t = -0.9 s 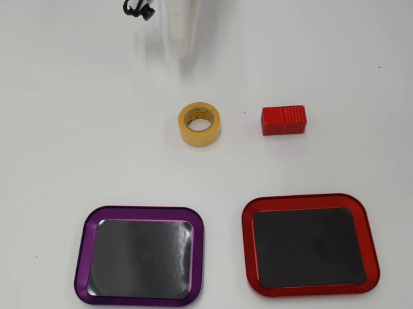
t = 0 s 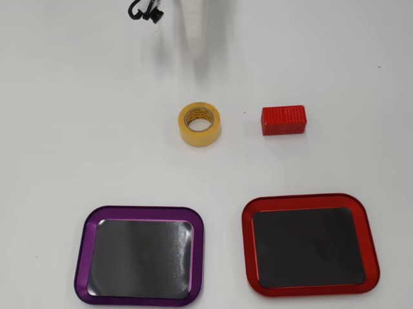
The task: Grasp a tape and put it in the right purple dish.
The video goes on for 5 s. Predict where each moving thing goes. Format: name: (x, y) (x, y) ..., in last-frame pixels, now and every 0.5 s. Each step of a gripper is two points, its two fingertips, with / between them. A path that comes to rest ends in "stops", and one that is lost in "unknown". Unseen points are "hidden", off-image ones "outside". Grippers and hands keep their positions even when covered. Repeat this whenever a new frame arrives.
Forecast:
yellow tape roll: (199, 124) (199, 124) (199, 124) (199, 124) (203, 119) (206, 114) (173, 149) (148, 190) (142, 240) (139, 270) (139, 270)
white robot gripper: (196, 58)/(197, 55) (200, 72)/(200, 66) (204, 87)/(203, 77) (204, 103)/(203, 89) (205, 107)/(205, 96) (206, 111)/(206, 102) (172, 149)/(173, 141) (148, 189)/(150, 182) (143, 211)/(145, 198) (137, 181)/(139, 168) (131, 131)/(134, 124)

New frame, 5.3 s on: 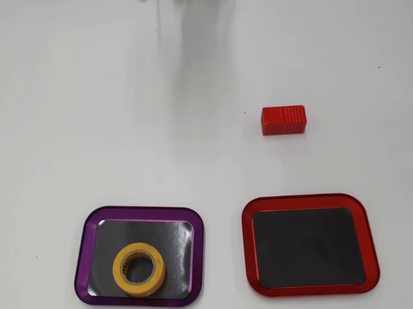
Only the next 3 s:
white robot gripper: outside (183, 29)/(184, 27) (204, 53)/(204, 50) stops

